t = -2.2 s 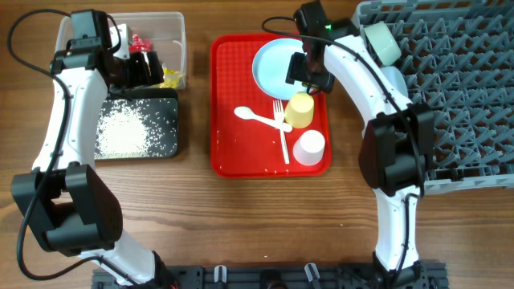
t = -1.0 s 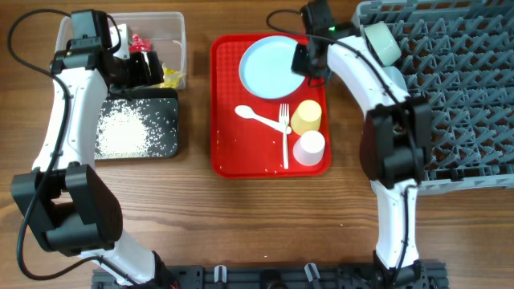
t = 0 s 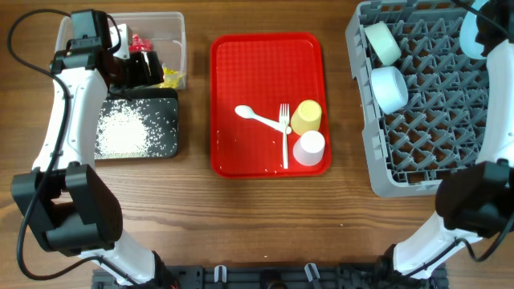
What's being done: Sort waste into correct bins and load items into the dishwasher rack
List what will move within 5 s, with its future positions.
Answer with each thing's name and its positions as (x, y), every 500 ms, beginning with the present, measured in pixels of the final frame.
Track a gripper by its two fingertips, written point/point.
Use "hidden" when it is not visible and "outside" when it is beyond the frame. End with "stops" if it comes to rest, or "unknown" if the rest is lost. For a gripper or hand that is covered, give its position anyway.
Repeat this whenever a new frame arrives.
light blue plate: (482, 26) (471, 28) (461, 30) (443, 31) (453, 31) (450, 38) (451, 42) stops
robot's right gripper: outside (504, 18)/(505, 18) (512, 6)/outside (499, 8)/(500, 8) (501, 4)/(501, 4) (462, 19)/(499, 8) outside (311, 71)/(348, 60) (286, 110)/(323, 108) (284, 107)/(318, 107) (294, 117)/(321, 117)

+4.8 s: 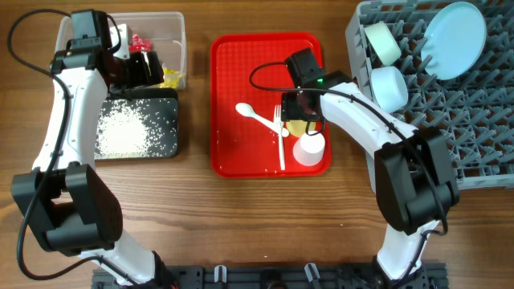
yellow cup: (301, 121) (307, 126) (340, 105) (386, 112) (427, 141) (429, 142) (428, 144) (427, 145) (440, 144) (457, 143) (467, 144)
robot's right gripper: (289, 112)/(317, 112) (297, 120)/(321, 121) (298, 98)/(326, 97) (402, 80)/(431, 91) (445, 90)/(470, 106) (423, 100)/(452, 115) (383, 125)/(416, 134) (399, 133)/(434, 148) (404, 122)/(438, 137) (439, 119)/(469, 141) (448, 113)/(476, 139)

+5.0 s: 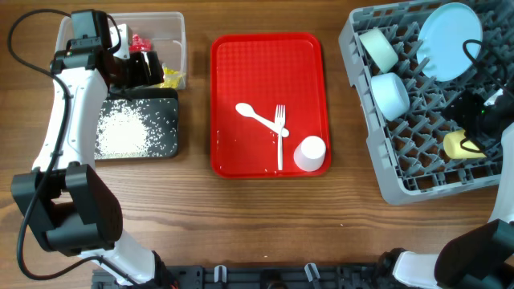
yellow cup: (467, 144) (470, 143) (471, 142) (476, 141) (478, 138) stops
pale pink cup: (310, 153) (310, 153) (310, 153) (310, 153) (310, 153) (310, 153) (310, 153) (310, 157) (310, 164) (310, 171) (310, 188)
robot's right gripper: (448, 113)/(476, 139) (460, 104)/(488, 132) (481, 110)/(507, 141) (473, 114)/(497, 143) (475, 102)/(497, 131) (430, 80)/(464, 99) (298, 110)/(335, 109) (300, 141)/(334, 138) (302, 149)/(324, 147) (302, 128)/(322, 126) (321, 112)/(351, 111)

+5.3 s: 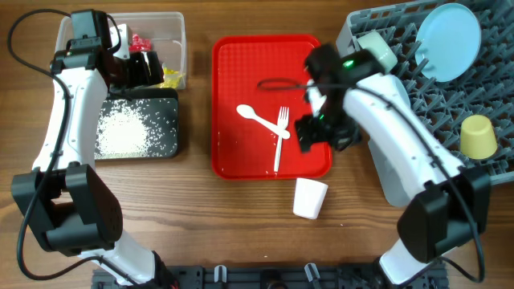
pale pink cup: (310, 197) hidden hidden hidden (344, 146) (418, 105) (430, 77) (447, 82) (455, 84) (440, 101) (442, 101)
robot's right gripper: (303, 153)/(336, 148) (282, 207)/(316, 207) (282, 202)/(314, 206) (290, 209)/(314, 212) (313, 161)/(341, 164) (398, 103)/(417, 119) (417, 52)/(421, 74) (428, 68)/(428, 93) (448, 65)/(438, 95) (446, 62)/(434, 93) (376, 65)/(387, 88)

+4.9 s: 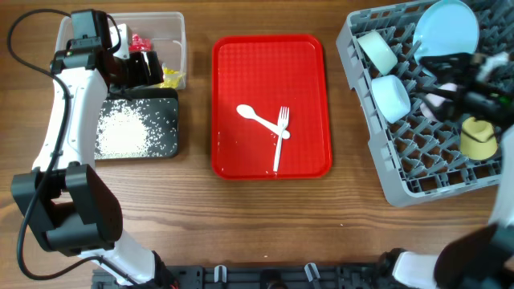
white plastic fork: (280, 138) (280, 138) (280, 138) (281, 139) (291, 143) (296, 144) (296, 145) (301, 143) (327, 134) hidden hidden
robot's right gripper: (408, 61)/(409, 88) (264, 132)/(296, 134) (268, 141)/(289, 140) (279, 142)/(282, 142) (297, 142)/(302, 142) (317, 115)/(329, 115) (290, 164)/(307, 161) (293, 167)/(295, 167) (302, 153)/(303, 153) (402, 162)/(403, 162) (424, 153)/(439, 156)

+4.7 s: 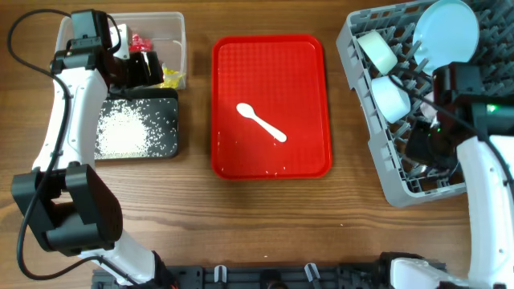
white plastic spoon: (261, 122) (261, 122) (261, 122) (261, 122) (262, 122) (266, 119) (276, 127) hidden hidden (414, 149) (414, 152)
robot's right gripper: (426, 157)/(427, 158) (422, 153)/(442, 157) (306, 104)/(329, 101) (264, 114)/(280, 106) (265, 128)/(276, 121) (274, 139)/(280, 137) (281, 148)/(282, 148) (376, 149)/(378, 149) (419, 163)/(421, 163) (414, 164)/(430, 167) (394, 136)/(419, 140)

